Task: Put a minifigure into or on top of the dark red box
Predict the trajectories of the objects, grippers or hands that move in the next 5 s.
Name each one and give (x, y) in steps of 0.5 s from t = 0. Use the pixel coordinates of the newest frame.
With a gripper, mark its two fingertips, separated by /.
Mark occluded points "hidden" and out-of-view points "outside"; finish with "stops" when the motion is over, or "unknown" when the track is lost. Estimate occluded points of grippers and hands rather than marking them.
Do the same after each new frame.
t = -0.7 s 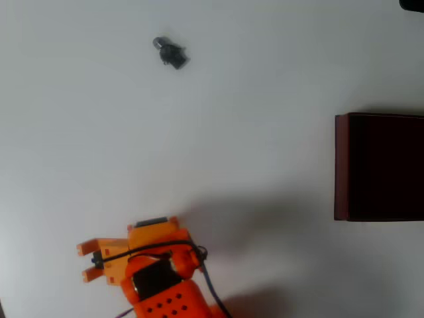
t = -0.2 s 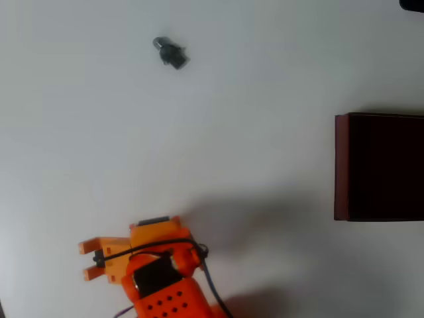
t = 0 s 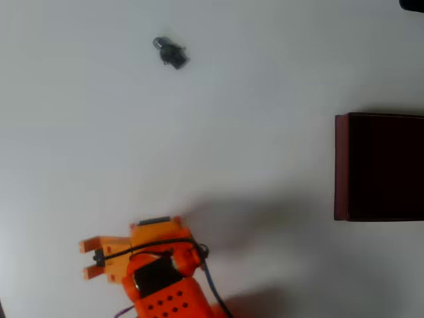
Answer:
gripper: (164, 240)/(164, 240) (162, 218)/(162, 218) (189, 155)/(190, 144) (173, 128)/(174, 105) (190, 90)/(206, 71) (172, 76)/(191, 62) (174, 72)/(193, 56) (177, 73)/(199, 56) (169, 70)/(190, 53) (167, 70)/(188, 54) (165, 68)/(185, 51)

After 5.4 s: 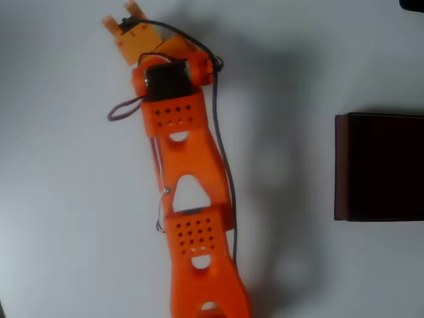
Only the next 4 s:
gripper: (165, 68)/(185, 52) (166, 70)/(180, 59) (166, 72)/(175, 65) (175, 80)/(181, 76) (339, 146)/(346, 142) (382, 199)/(393, 196) (354, 178)/(363, 172) (157, 222)/(157, 222) (133, 271)/(133, 271)

